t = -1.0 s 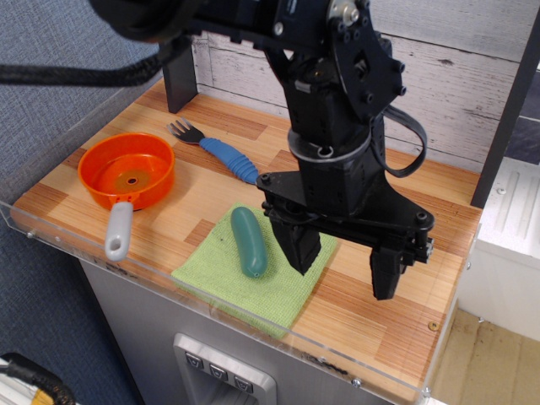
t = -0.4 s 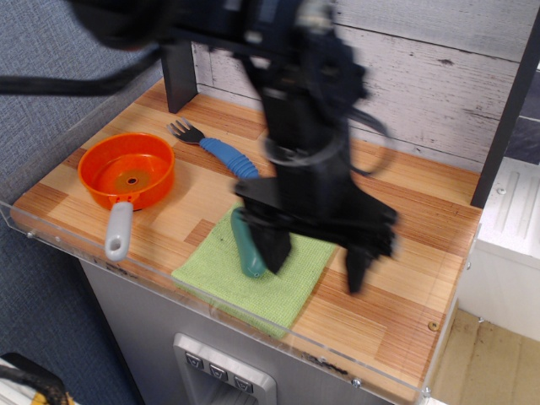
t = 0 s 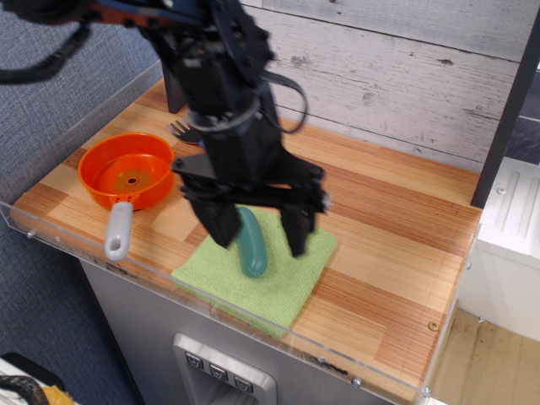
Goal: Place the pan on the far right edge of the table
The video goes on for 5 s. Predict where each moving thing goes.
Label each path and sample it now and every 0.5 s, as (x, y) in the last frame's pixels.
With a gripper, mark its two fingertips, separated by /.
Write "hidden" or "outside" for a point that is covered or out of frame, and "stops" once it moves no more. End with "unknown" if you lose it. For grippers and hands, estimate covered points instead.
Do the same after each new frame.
orange pan with gray handle: (127, 179) (127, 179) (127, 179) (127, 179) (127, 179) (124, 180) (112, 175) (145, 134) (239, 114) (334, 152) (398, 190)
black robot gripper: (225, 245)/(298, 255) (135, 217)/(208, 219) (75, 214)/(146, 211) (82, 227)/(149, 222) (89, 239)/(153, 234) (94, 236)/(136, 234) (85, 230)/(122, 228) (117, 195)/(155, 195) (210, 186)/(251, 185) (316, 229)/(357, 225) (390, 256)/(429, 251)

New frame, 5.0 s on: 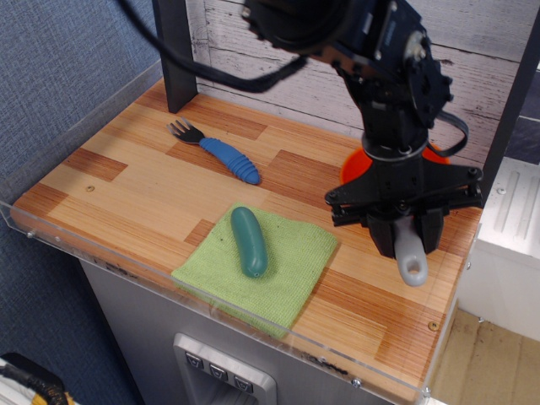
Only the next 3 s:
orange pan with gray handle: (398, 190) (416, 197) (425, 197) (423, 198) stops
black robot gripper: (390, 256)/(429, 251) (404, 259)/(443, 255) (412, 260)/(451, 256) (404, 239)/(463, 235) (397, 219)/(476, 214) (320, 163)/(394, 160) (251, 126)/(316, 122)

